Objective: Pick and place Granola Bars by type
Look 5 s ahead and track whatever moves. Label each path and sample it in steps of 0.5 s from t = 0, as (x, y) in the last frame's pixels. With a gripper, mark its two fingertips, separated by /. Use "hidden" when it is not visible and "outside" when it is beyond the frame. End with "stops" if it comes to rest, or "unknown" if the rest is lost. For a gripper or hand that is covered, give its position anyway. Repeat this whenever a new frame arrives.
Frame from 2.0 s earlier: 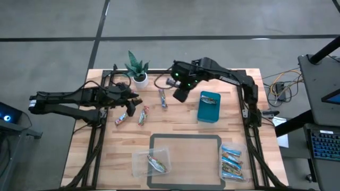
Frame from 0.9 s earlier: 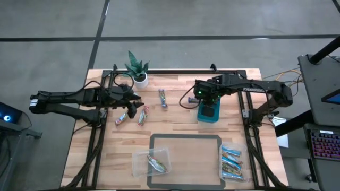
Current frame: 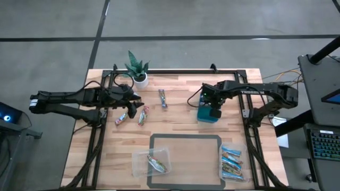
robot's left gripper: (141, 97)/(144, 102) (141, 97)/(144, 102) (141, 97)/(144, 102) (141, 97)/(144, 102) (141, 98)/(144, 102) (148, 97)/(152, 100) (151, 98)/(156, 99) (154, 99)/(159, 100) (161, 99)/(166, 99) (162, 101)/(167, 101) (163, 102)/(165, 102)
robot's right gripper: (213, 105)/(213, 105) (208, 107)/(208, 107) (208, 106)/(208, 105) (207, 106)/(208, 101) (206, 103)/(208, 96) (201, 97)/(203, 90) (195, 95)/(198, 88) (193, 98)/(195, 90) (192, 100)/(195, 92) stops

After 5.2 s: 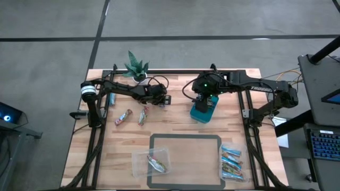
purple granola bar: (162, 99) (166, 98) (170, 96) (174, 97) (177, 99) (181, 100) (178, 97) (174, 93) (172, 89) stops
robot's left gripper: (163, 102)/(164, 102) (164, 102)/(164, 102) (170, 98)/(170, 98) (176, 103)/(176, 103) (176, 104)/(176, 104) (178, 103)/(178, 103) (172, 98)/(172, 98) (171, 95)/(171, 95) stops
robot's right gripper: (192, 101)/(194, 93) (192, 100)/(194, 93) (192, 100)/(194, 93) (194, 95)/(196, 86) (198, 85)/(200, 75) (190, 79)/(193, 69) (183, 79)/(186, 69) (172, 86)/(175, 76) (171, 91)/(174, 82) (170, 91)/(172, 85) (170, 90)/(170, 89)

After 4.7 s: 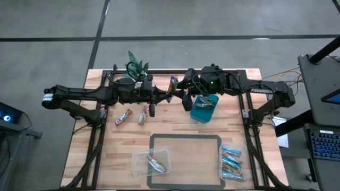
purple granola bar: (172, 89) (172, 90) (172, 90) (185, 93) (196, 99) (200, 108) (199, 113) stops
robot's left gripper: (170, 93)/(170, 93) (170, 93)/(170, 93) (170, 93)/(170, 94) (166, 89)/(167, 94) (165, 92)/(166, 97) (165, 93)/(165, 99) (165, 95)/(165, 100) stops
robot's right gripper: (169, 91)/(171, 87) (170, 90)/(170, 89) (170, 90)/(170, 89) (182, 92)/(182, 92) (199, 97)/(199, 96) (200, 100)/(200, 99) (199, 110)/(199, 109) (200, 111)/(200, 111) (198, 114)/(198, 112) (194, 112)/(194, 106) (185, 119)/(186, 112)

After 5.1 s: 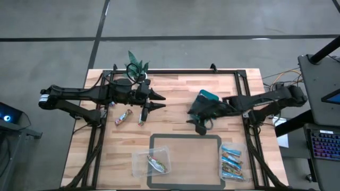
robot's left gripper: (165, 98)/(165, 103) (165, 99)/(165, 104) (165, 99)/(165, 104) (165, 99)/(165, 104) (165, 98)/(165, 103) (165, 98)/(165, 103) (165, 98)/(165, 103) (165, 98)/(165, 103) (165, 98)/(165, 103) (164, 98)/(164, 102) (158, 96)/(159, 103)
robot's right gripper: (186, 121)/(187, 113) (195, 129)/(195, 121) (204, 124)/(204, 117) (209, 120)/(209, 114) (210, 116)/(210, 109) (214, 113)/(214, 107) (216, 116)/(216, 110) stops

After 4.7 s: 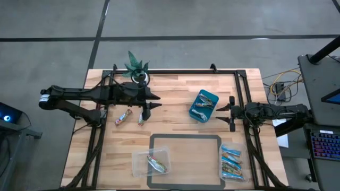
red granola bar: (143, 116) (143, 116) (143, 116) (143, 116) (143, 116) (143, 116) (142, 116) (143, 114) (143, 118) (142, 125) (141, 133)
robot's left gripper: (160, 98)/(161, 103) (154, 98)/(155, 105) (149, 105)/(149, 112) (143, 110)/(144, 117) (143, 115)/(147, 120) (144, 116)/(149, 120) (146, 118)/(147, 119) (147, 117)/(147, 117) (148, 113)/(148, 114) (146, 120)/(146, 120) (143, 135)/(143, 135)

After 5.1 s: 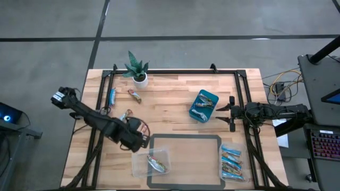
red granola bar: (141, 134) (145, 146) (147, 155) (145, 160) stops
robot's left gripper: (142, 137)/(142, 137) (147, 150)/(147, 150) (149, 160)/(150, 160) (144, 164)/(145, 164) (143, 164)/(143, 164) (141, 162)/(144, 163) (142, 158)/(146, 159) (144, 144)/(148, 147) (151, 122)/(153, 127) (149, 103)/(152, 110) (135, 92)/(141, 98)

